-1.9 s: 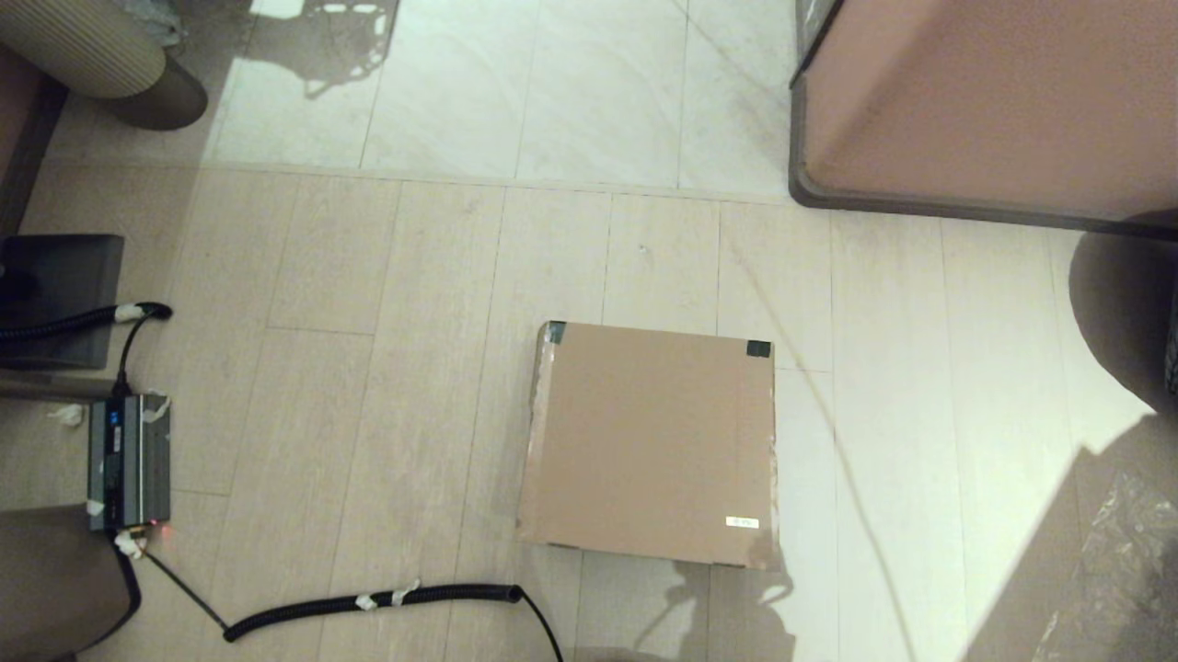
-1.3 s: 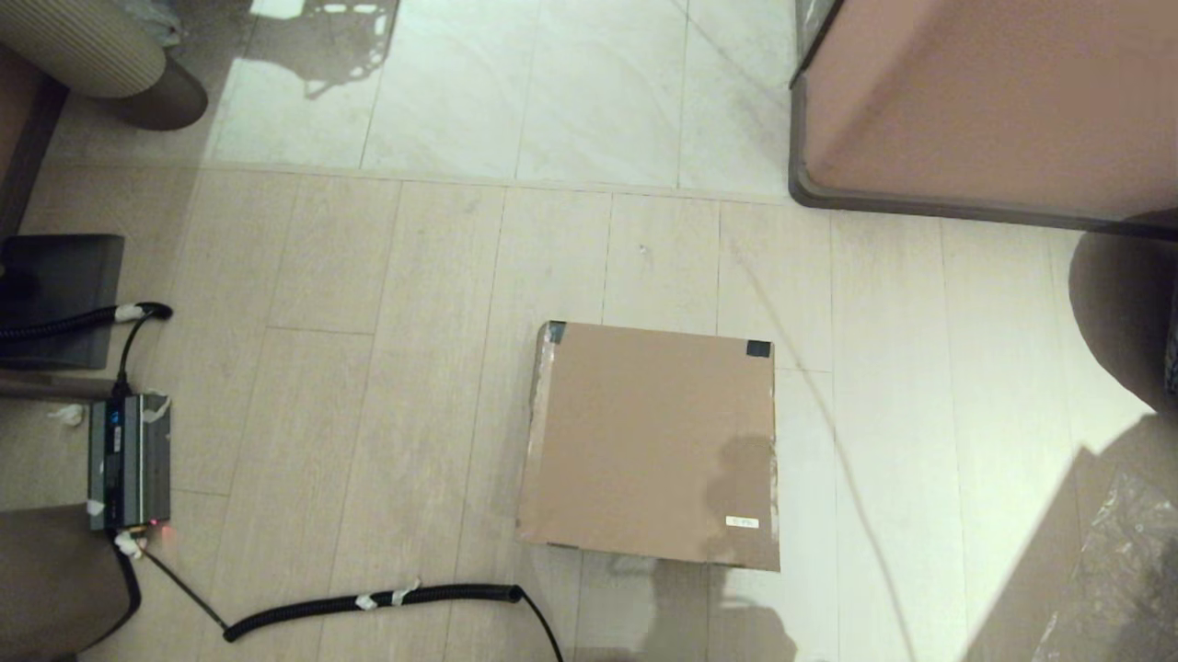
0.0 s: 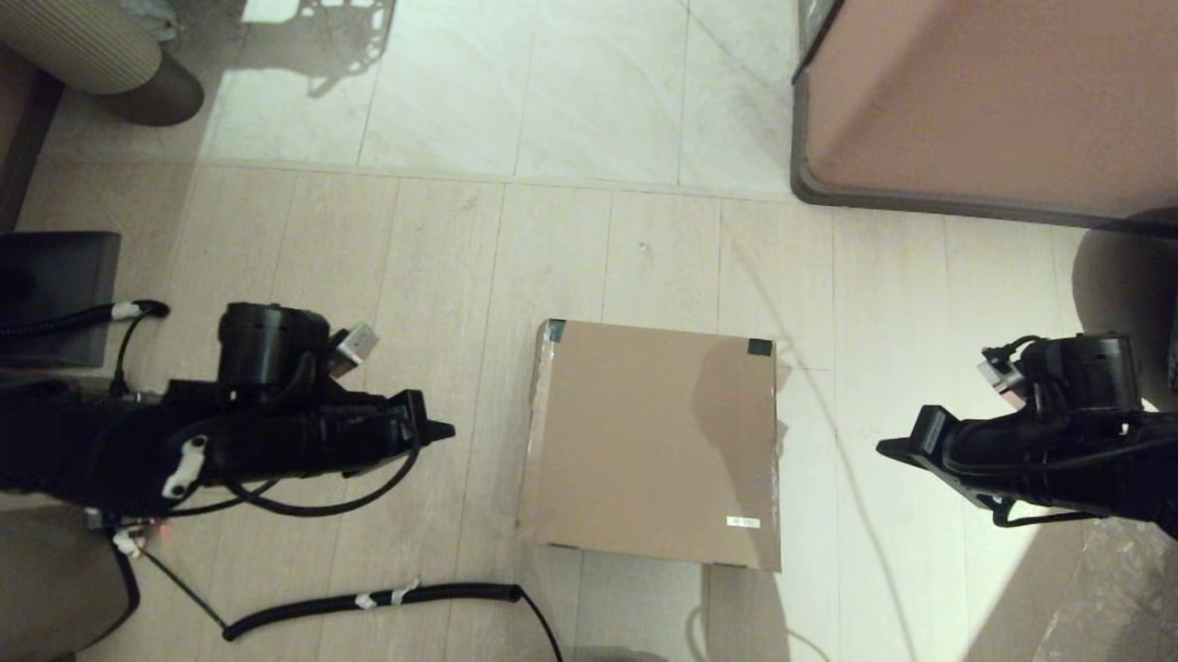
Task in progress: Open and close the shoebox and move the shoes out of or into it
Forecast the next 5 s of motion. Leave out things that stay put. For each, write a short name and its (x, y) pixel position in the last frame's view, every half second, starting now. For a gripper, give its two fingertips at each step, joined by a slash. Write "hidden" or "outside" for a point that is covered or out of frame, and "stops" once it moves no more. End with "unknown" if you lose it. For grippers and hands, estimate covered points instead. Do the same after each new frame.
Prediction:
brown cardboard shoebox: (650, 443) (650, 443) (650, 443) (650, 443) (650, 443) (651, 443) (656, 443) (663, 441) (668, 436) (669, 430) (665, 421)
robot's left gripper: (441, 437)/(443, 437) (495, 433)/(497, 433) (502, 437)/(504, 437) (510, 442)/(512, 441) (515, 456)/(516, 455) (520, 460)/(522, 459) (530, 461)/(532, 460) (537, 453)/(539, 452) (538, 439)/(540, 438) (538, 435)/(540, 434) (539, 411)/(541, 410)
robot's right gripper: (877, 443)/(880, 444) (839, 458)/(840, 459) (800, 468)/(802, 470) (780, 478)/(782, 479) (768, 484)/(769, 485) (763, 485)/(764, 486) (764, 479)/(766, 480) (769, 465)/(770, 466) (766, 449)/(767, 451) (763, 444)/(764, 446) (764, 430)/(765, 433)

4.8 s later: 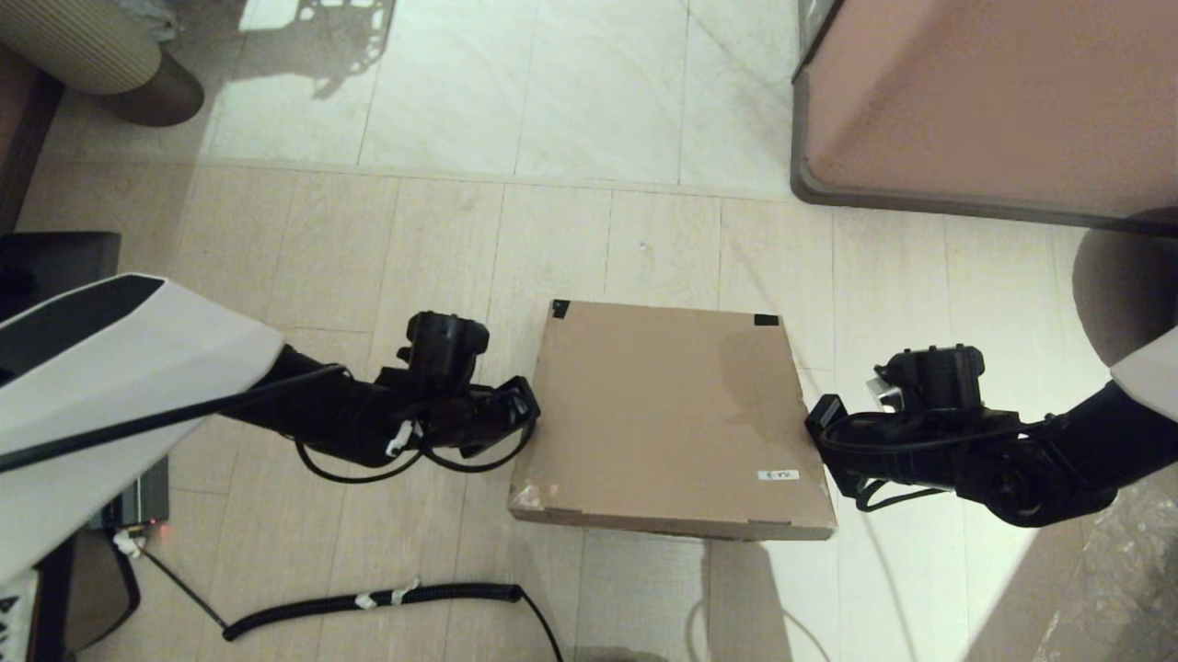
brown cardboard shoebox: (668, 425) (661, 416) (654, 406) (657, 378) (667, 338) (677, 297) (664, 310) (651, 328) (649, 331) (660, 333) (670, 336)
white left sneaker: hidden hidden (615, 399) (615, 399) (615, 399) (615, 399) (615, 399) (615, 399) (616, 399) (629, 402) (642, 406)
white right sneaker: hidden hidden (683, 405) (683, 405) (683, 405) (683, 405) (683, 405) (683, 405) (684, 405) (698, 406) (712, 408)
robot's left gripper: (539, 425)/(541, 424) (537, 389)/(539, 388) (505, 341)/(507, 340) (456, 322)/(457, 320) (451, 337)/(452, 336) (465, 340)/(467, 339) (470, 346)/(471, 344) (458, 370)/(460, 369) (480, 383)/(482, 382) (522, 414)/(524, 414) (503, 419)/(505, 419)
robot's right gripper: (763, 435)/(764, 437) (761, 433)/(762, 436) (762, 426)/(763, 428) (764, 421)/(765, 424) (777, 369)/(777, 372) (802, 290)/(801, 292) (788, 264)/(787, 267) (798, 366)/(799, 368) (799, 407)/(801, 408) (783, 431)/(784, 432) (789, 399)/(791, 400)

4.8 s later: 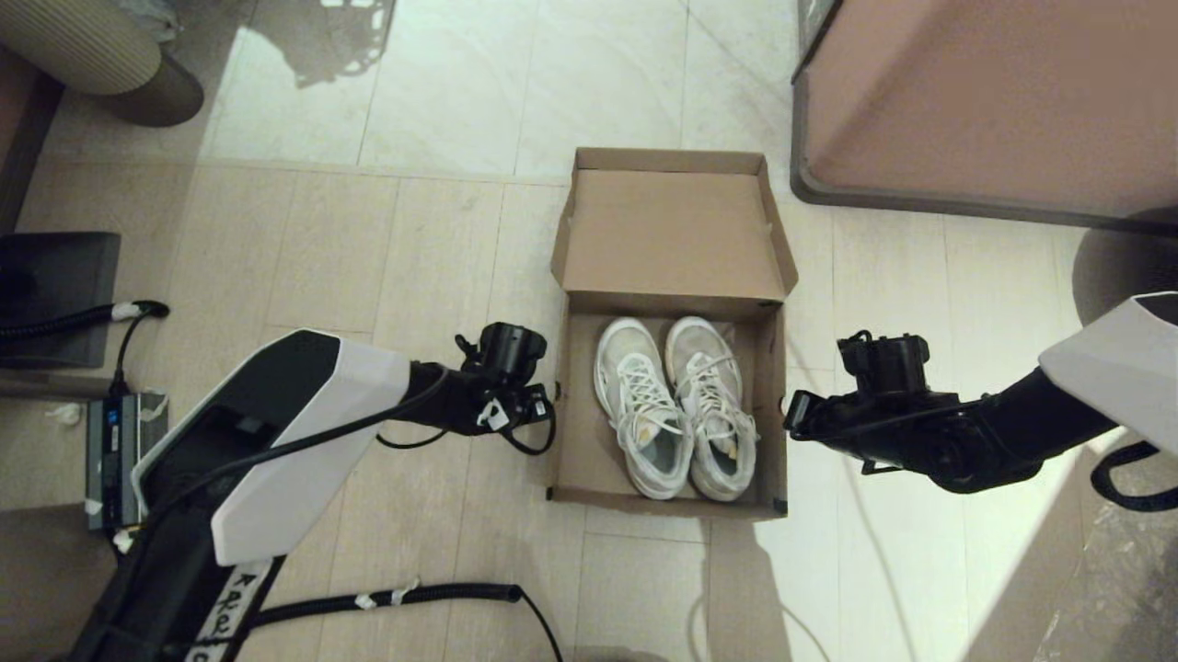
white left sneaker: (642, 406) (642, 406) (642, 406) (642, 406) (640, 405) (634, 402) (634, 408) (694, 380) (841, 345) (944, 365) (935, 381)
white right sneaker: (712, 408) (712, 408) (712, 408) (712, 408) (707, 407) (701, 404) (704, 409) (778, 386) (939, 367) (1046, 398) (1023, 412)
robot's left gripper: (517, 415)/(519, 415) (475, 408)/(477, 408) (408, 383)/(410, 383) (328, 370)/(331, 369) (306, 357)/(308, 356) (281, 374)/(284, 373) (240, 381)/(243, 380) (189, 418)/(193, 416) (186, 409)/(190, 408) (225, 395)/(229, 393) (230, 363)/(234, 362)
robot's right gripper: (784, 414)/(786, 415) (750, 424)/(762, 428) (691, 453)/(738, 456) (660, 435)/(716, 437) (656, 433)/(697, 432) (667, 425)/(687, 424) (679, 415)/(693, 415) (715, 398)/(730, 399) (921, 354)/(939, 359) (1037, 393)/(1057, 401) (985, 403)/(1001, 410)

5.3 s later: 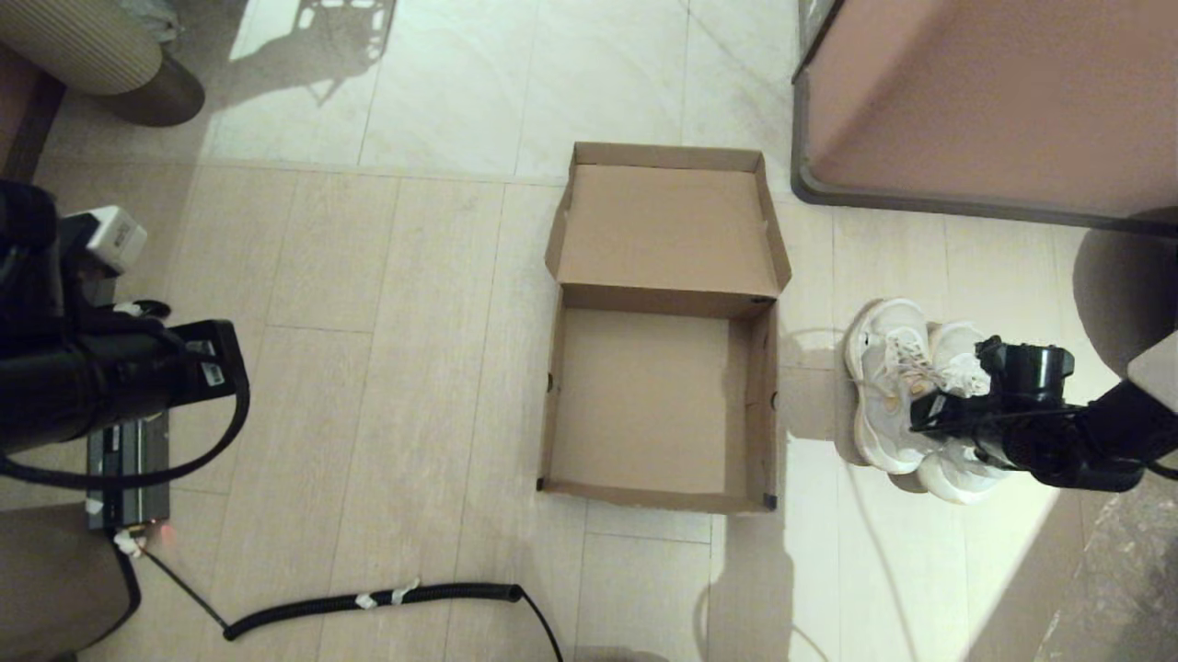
brown cardboard shoebox: (663, 329) (663, 329) (663, 329) (663, 329) (663, 329) (663, 329) (663, 329) (663, 329) (664, 335) (667, 346) (670, 357)
robot's left gripper: (229, 367)/(233, 366) (230, 377)/(234, 376) (234, 391)/(238, 390) (253, 388)/(257, 387) (333, 381)/(336, 381) (482, 416)/(485, 416) (572, 451)/(574, 451) (593, 460)/(596, 460) (587, 479)/(589, 479) (578, 513)/(581, 513) (563, 521)/(566, 522)
robot's right gripper: (941, 406)/(955, 411) (940, 412)/(964, 419) (930, 420)/(986, 436) (937, 386)/(993, 400) (864, 369)/(866, 369) (751, 395)/(753, 395) (734, 457)/(737, 457) (734, 491)/(737, 491) (738, 508)/(741, 508) (753, 529)/(755, 529) (752, 525)/(755, 524)

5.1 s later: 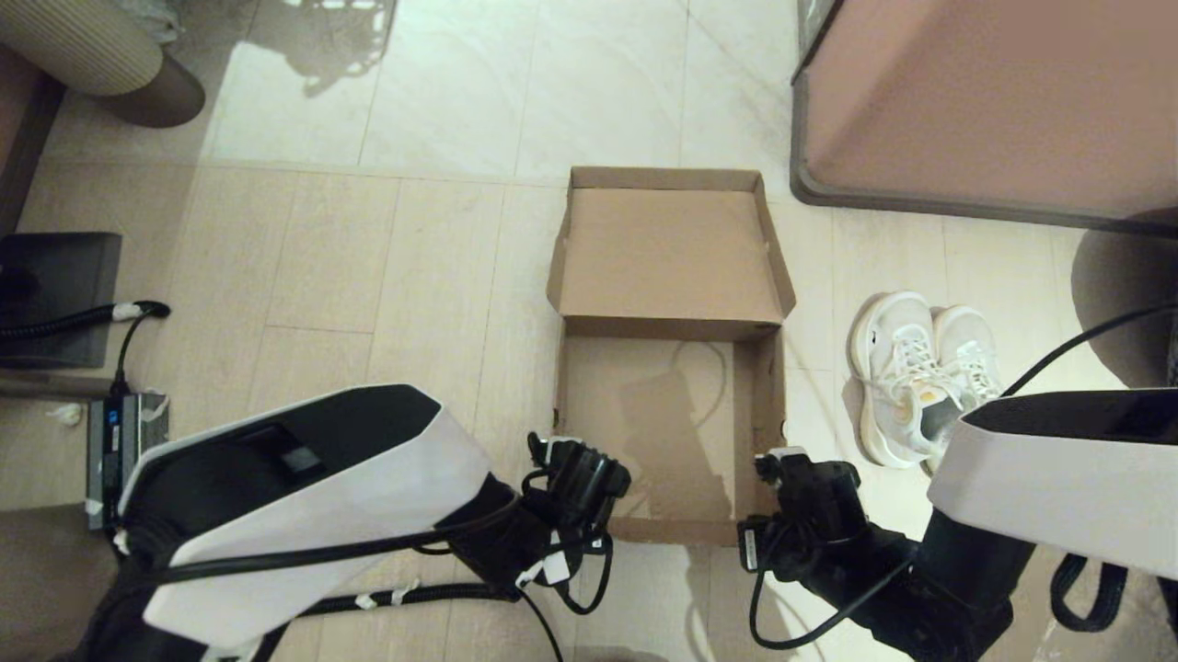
robot's left gripper: (562, 517)/(564, 518) (532, 467)/(534, 467) (391, 449)/(394, 448) (214, 542)/(218, 540) (166, 582)/(171, 580) (178, 619)/(182, 618) (224, 585)/(228, 584) (235, 547)/(239, 546) (236, 586)/(240, 586) (241, 577)/(245, 577) (241, 572)/(245, 571)
robot's right gripper: (751, 518)/(753, 518) (774, 451)/(777, 452) (915, 399)/(918, 400) (1002, 399)/(1005, 400) (1089, 410)/(1092, 412) (1093, 449)/(1096, 450) (1049, 393)/(1052, 394) (1022, 353)/(1025, 354) (1002, 341)/(1028, 347) (984, 380)/(1046, 397) (967, 402)/(1037, 423)

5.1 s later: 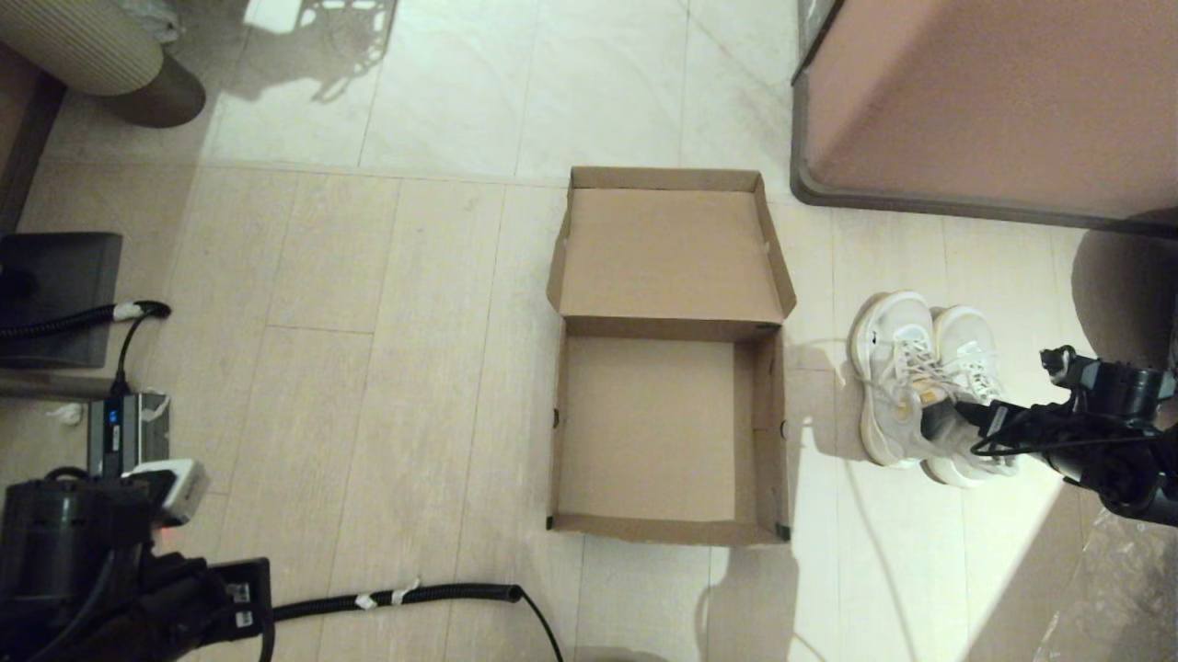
white left sneaker: (900, 379) (900, 379) (907, 376) (915, 372) (919, 365) (875, 357) (783, 400) (703, 427) (656, 434) (642, 443) (639, 452)
white right sneaker: (974, 395) (974, 395) (984, 394) (994, 393) (1002, 386) (971, 376) (880, 419) (791, 445) (735, 449) (715, 455) (709, 460)
robot's left gripper: (240, 576)/(244, 575) (238, 581)/(242, 580) (234, 582)/(237, 581) (223, 582)/(227, 581) (215, 581)/(219, 580) (207, 583)/(210, 582) (199, 577)/(203, 576) (200, 573)/(204, 572) (200, 577)/(204, 576) stops
robot's right gripper: (958, 403)/(1027, 423) (928, 408)/(993, 426) (921, 416)/(957, 425) (927, 420)/(947, 426) (973, 371)/(989, 376) (944, 356)/(962, 360) (834, 405)/(854, 410) (744, 428)/(762, 432) (692, 452)/(708, 455) (681, 467)/(695, 469) (679, 466)/(693, 468)

